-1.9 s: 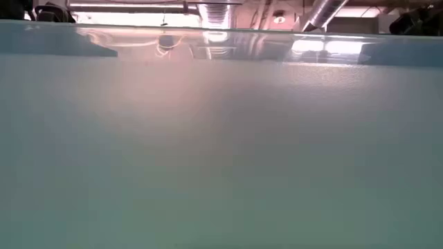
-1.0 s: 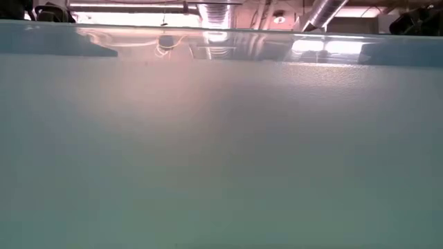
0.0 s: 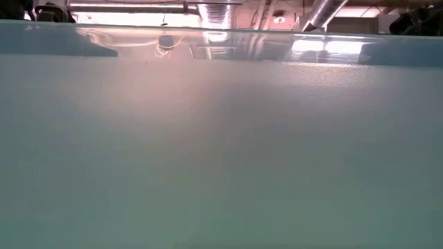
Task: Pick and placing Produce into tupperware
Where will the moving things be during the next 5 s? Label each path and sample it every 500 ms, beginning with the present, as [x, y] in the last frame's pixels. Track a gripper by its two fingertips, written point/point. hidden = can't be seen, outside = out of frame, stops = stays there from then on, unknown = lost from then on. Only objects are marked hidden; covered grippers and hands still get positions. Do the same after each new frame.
right gripper: [360, 61]/[362, 64] [360, 61]/[362, 64] [360, 61]/[362, 64] [360, 61]/[362, 64] [360, 61]/[362, 64] [360, 61]/[362, 64] [360, 61]/[362, 64] [360, 61]/[362, 64] [360, 61]/[362, 64] [360, 61]/[362, 64] [351, 55]/[362, 36]

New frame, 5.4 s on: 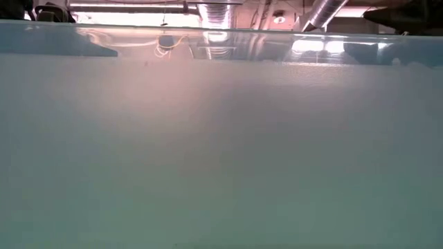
right gripper: [345, 50]/[363, 15] [329, 67]/[354, 45] [314, 83]/[345, 75] [301, 103]/[335, 103] [290, 127]/[325, 128] [280, 151]/[315, 154] [280, 155]/[312, 158] [283, 156]/[306, 158] [275, 141]/[295, 142] [263, 122]/[283, 123] [248, 86]/[267, 84]

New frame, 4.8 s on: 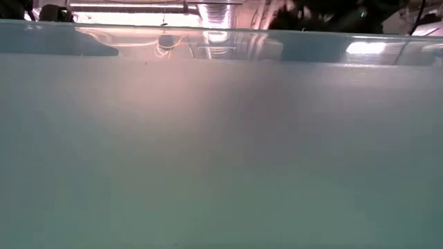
red produce: hidden [259, 37] [266, 72] [286, 123] [311, 169] [300, 178] [296, 178] stops
left gripper: [118, 50]/[118, 54] [118, 50]/[118, 54] [118, 50]/[118, 54] [118, 50]/[118, 54] [118, 50]/[118, 54] [118, 50]/[118, 54] [125, 60]/[118, 64] [135, 72]/[118, 76] [145, 84]/[119, 88] [172, 109]/[140, 112] [196, 133]/[165, 137]
right gripper: [256, 111]/[276, 111] [251, 60]/[267, 54] [259, 74]/[276, 67] [264, 92]/[289, 90] [266, 87]/[302, 90] [236, 62]/[274, 76] outside outside outside outside outside

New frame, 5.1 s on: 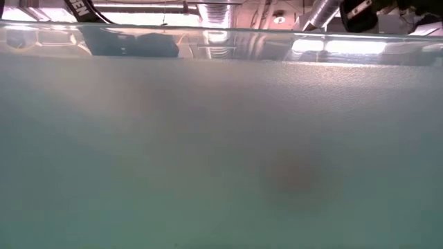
left gripper: [201, 138]/[170, 142] [215, 154]/[187, 157] [224, 159]/[198, 163] [225, 160]/[203, 164] [224, 159]/[209, 163] [232, 153]/[217, 157] [253, 142]/[237, 145] [272, 124]/[258, 128] [285, 96]/[262, 106] [293, 60]/[254, 80] [209, 40]/[188, 44]
right gripper: outside outside outside outside outside outside outside outside outside [336, 76]/[367, 76] [317, 78]/[351, 78]

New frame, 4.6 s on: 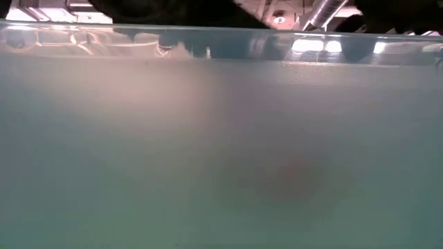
left gripper: [294, 53]/[253, 75] [187, 37]/[172, 37] [149, 12]/[154, 23] [145, 6]/[154, 21] stops
right gripper: [336, 76]/[367, 76] [313, 79]/[347, 79] [297, 93]/[332, 93] [289, 113]/[322, 114] [283, 134]/[315, 136] [280, 145]/[310, 148] [278, 150]/[308, 153] [277, 155]/[305, 158] [279, 156]/[302, 159] stops

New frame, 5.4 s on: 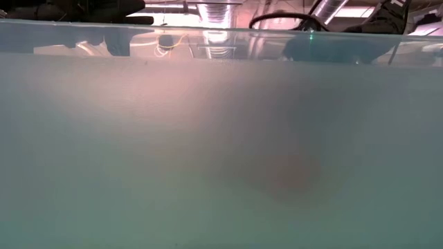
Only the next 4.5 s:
left gripper: [145, 5]/[154, 20] [145, 5]/[154, 21] [145, 6]/[154, 22] [145, 16]/[144, 19] [145, 17]/[144, 20] [145, 18]/[145, 21] [145, 18]/[145, 21] [147, 17]/[147, 20] [152, 15]/[151, 18] [154, 18]/[152, 21]
right gripper: [278, 150]/[297, 154] [267, 124]/[285, 126] [253, 93]/[271, 93] [277, 90]/[296, 89] [275, 95]/[304, 95] [252, 80]/[291, 88] [234, 78]/[270, 88] [234, 105]/[272, 108] [240, 124]/[276, 128] [242, 138]/[278, 142]

